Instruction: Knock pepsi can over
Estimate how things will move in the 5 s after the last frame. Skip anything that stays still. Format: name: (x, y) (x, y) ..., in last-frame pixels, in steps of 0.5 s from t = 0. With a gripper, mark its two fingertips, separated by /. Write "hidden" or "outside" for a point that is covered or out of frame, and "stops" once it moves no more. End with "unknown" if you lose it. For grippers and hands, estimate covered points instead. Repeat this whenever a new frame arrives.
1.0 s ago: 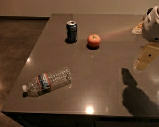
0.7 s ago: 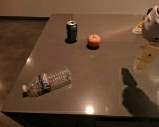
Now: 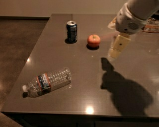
blue pepsi can: (72, 32) (72, 32) (72, 32) (72, 32) (72, 32) (71, 32) (70, 32) (75, 33) (80, 34) (88, 37) (95, 41)
robot gripper: (111, 60)/(114, 39) (93, 52)/(97, 33) (79, 46)/(84, 29) (70, 42)/(77, 26) (66, 39)/(74, 26) (65, 37)/(72, 26) (67, 33)/(70, 28) (73, 35)/(75, 29) (79, 36)/(80, 30) (87, 39)/(88, 32) (94, 44)/(94, 37)

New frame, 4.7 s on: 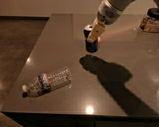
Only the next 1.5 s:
blue pepsi can: (91, 38) (97, 43) (101, 47) (101, 50)
robot gripper: (90, 40)/(91, 34) (95, 45)/(96, 38) (100, 51)/(100, 43) (101, 54)/(101, 46)

